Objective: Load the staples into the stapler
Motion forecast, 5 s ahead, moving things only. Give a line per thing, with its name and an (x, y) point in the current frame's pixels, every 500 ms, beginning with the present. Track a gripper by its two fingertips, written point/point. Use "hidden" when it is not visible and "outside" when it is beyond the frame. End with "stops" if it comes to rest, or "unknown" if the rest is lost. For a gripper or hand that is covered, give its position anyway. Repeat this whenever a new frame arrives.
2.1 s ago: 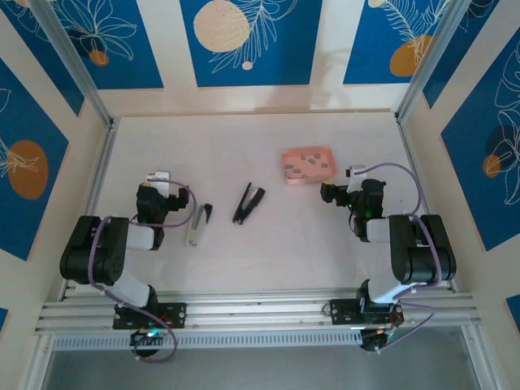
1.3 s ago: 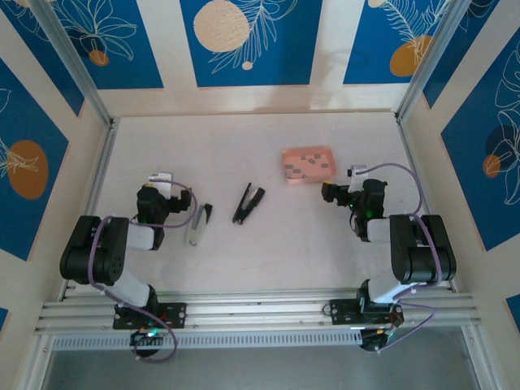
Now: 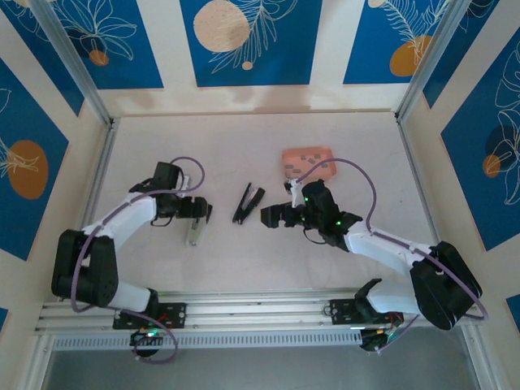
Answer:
light grey stapler: (198, 223) (199, 221) (200, 219) (213, 216) (223, 210) (225, 207) (228, 207) (233, 206) (253, 206) (254, 207) (258, 208)
robot's left gripper: (178, 211)/(203, 210) (193, 213)/(214, 215) (199, 208)/(208, 209) (215, 194)/(221, 192) (220, 192)/(224, 189) (221, 188)/(225, 186) (224, 190)/(227, 188) (228, 191)/(231, 189) (222, 189)/(234, 188) (231, 193)/(240, 193) (235, 193)/(243, 200)
robot's right gripper: (262, 212)/(283, 206) (253, 219)/(274, 213) (253, 217)/(275, 211) (245, 217)/(267, 211) (241, 217)/(260, 207) (236, 221)/(252, 207) (230, 223)/(245, 209) (229, 208)/(234, 204) (250, 206)/(254, 203) (254, 209)/(256, 206) (260, 206)/(262, 202)

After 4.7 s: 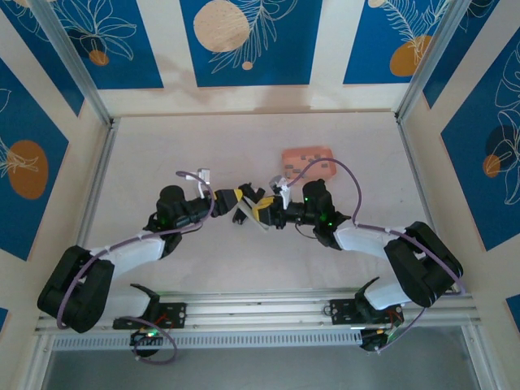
light grey stapler: (254, 208) (261, 207) (260, 212) (253, 219) (251, 222) (250, 226) (249, 228) (251, 223) (262, 218) (268, 206) (272, 203)
robot's left gripper: (233, 193)/(241, 192) (234, 193)/(242, 209) (237, 206)/(242, 229) (242, 210)/(243, 230) (244, 216)/(244, 226) (243, 224)/(244, 234) (243, 224)/(244, 234) (242, 219)/(244, 230) (241, 219)/(243, 229) (242, 217)/(246, 231) (236, 211)/(244, 230)
robot's right gripper: (254, 209)/(256, 205) (266, 207)/(267, 202) (266, 217)/(265, 211) (258, 221)/(256, 215) (258, 224)/(256, 218) (251, 224)/(247, 208) (244, 230)/(241, 218) (245, 220)/(243, 213) (269, 202)/(268, 194) (274, 193)/(274, 185) (274, 193)/(275, 185)

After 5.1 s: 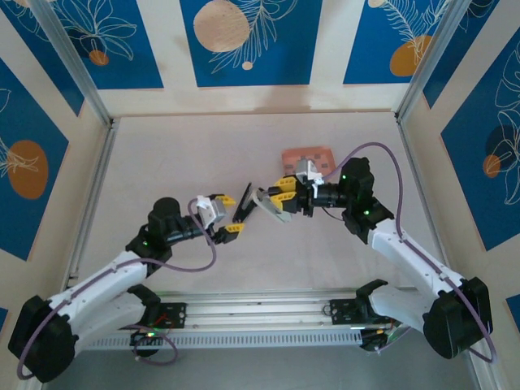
light grey stapler: (273, 203) (269, 212) (268, 215) (273, 214) (275, 219) (277, 222) (277, 222) (277, 222) (276, 223) (273, 225) (271, 226)
robot's left gripper: (235, 203)/(244, 224) (245, 201)/(249, 219) (250, 206)/(251, 214) (255, 204)/(256, 210) (254, 210)/(256, 220) (257, 213)/(258, 220) (259, 212)/(260, 221) (249, 220)/(254, 243) (257, 215)/(259, 238) (258, 218)/(259, 235) (257, 223)/(258, 232)
robot's right gripper: (271, 196)/(272, 189) (258, 213)/(258, 206) (260, 209)/(260, 202) (266, 203)/(267, 196) (263, 213)/(264, 206) (264, 213)/(265, 206) (265, 213)/(266, 206) (266, 216)/(265, 209) (267, 219)/(265, 212) (264, 220)/(262, 212) (262, 221)/(261, 213)

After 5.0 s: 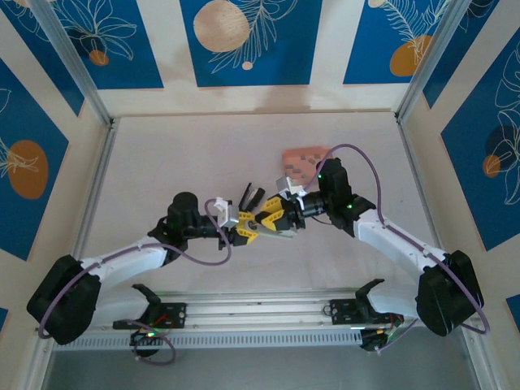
light grey stapler: (271, 226) (269, 227) (266, 228) (264, 228) (266, 225) (275, 219) (280, 209) (279, 202) (279, 196) (288, 197) (296, 197)
robot's left gripper: (257, 223)/(257, 232) (254, 226)/(254, 235) (253, 226)/(254, 235) (252, 225)/(253, 234) (253, 222)/(254, 231) (255, 226)/(256, 235) (267, 231)/(268, 238) (273, 223)/(275, 232) (270, 219)/(275, 234) (265, 218)/(273, 238) (252, 207)/(264, 231)
robot's right gripper: (262, 221)/(261, 213) (261, 224)/(258, 211) (258, 228)/(255, 214) (258, 229)/(255, 215) (259, 222)/(257, 214) (273, 204)/(272, 195) (276, 184)/(276, 175) (275, 170)/(278, 162) (277, 163)/(281, 157) (280, 157)/(285, 152) (292, 164)/(297, 159)

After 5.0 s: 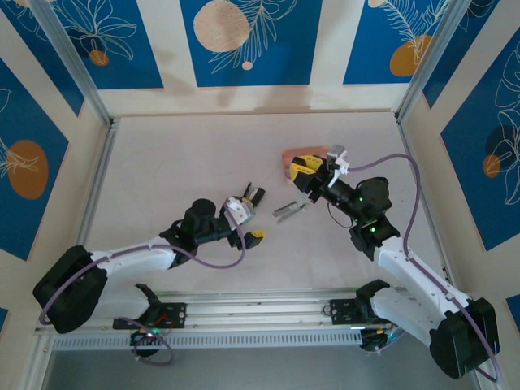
light grey stapler: (296, 197) (290, 202) (284, 207) (279, 209) (274, 208) (260, 209) (247, 210) (217, 213) (216, 214) (221, 214) (221, 214)
robot's left gripper: (252, 207)/(265, 231) (266, 202)/(272, 228) (278, 207)/(281, 230) (283, 207)/(285, 223) (284, 210)/(286, 221) (283, 214)/(283, 216) (252, 208)/(253, 210) (221, 210)/(223, 211) (218, 212)/(220, 212) (216, 210)/(228, 209) (220, 200)/(238, 199)
robot's right gripper: (292, 164)/(297, 159) (281, 186)/(283, 179) (275, 186)/(276, 177) (268, 188)/(269, 180) (268, 188)/(268, 180) (268, 186)/(268, 178) (272, 190)/(278, 176) (265, 200)/(272, 187) (262, 205)/(269, 192) stops

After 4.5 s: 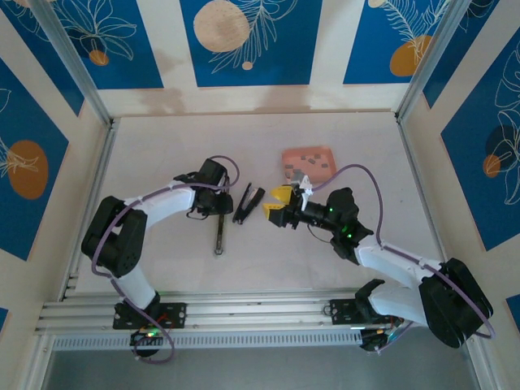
black stapler: (248, 203) (248, 203) (248, 203) (253, 206) (257, 208) (257, 208) (257, 208) (257, 208) (254, 211) stops
robot's left gripper: (216, 210)/(228, 209) (220, 200)/(238, 199) (237, 201)/(259, 203) (249, 211)/(270, 213) (243, 201)/(261, 200) (241, 198)/(253, 196) (245, 199)/(252, 197) (246, 200)/(252, 199) (252, 199)/(253, 199) (245, 205)/(245, 205) (247, 203)/(247, 203)
robot's right gripper: (263, 205)/(270, 192) (264, 205)/(272, 192) (268, 201)/(279, 193) (280, 193)/(292, 192) (280, 194)/(292, 194) (283, 194)/(294, 194) (283, 194)/(295, 194) (283, 194)/(294, 194) (283, 193)/(295, 193) (283, 194)/(295, 194) (273, 203)/(285, 204)

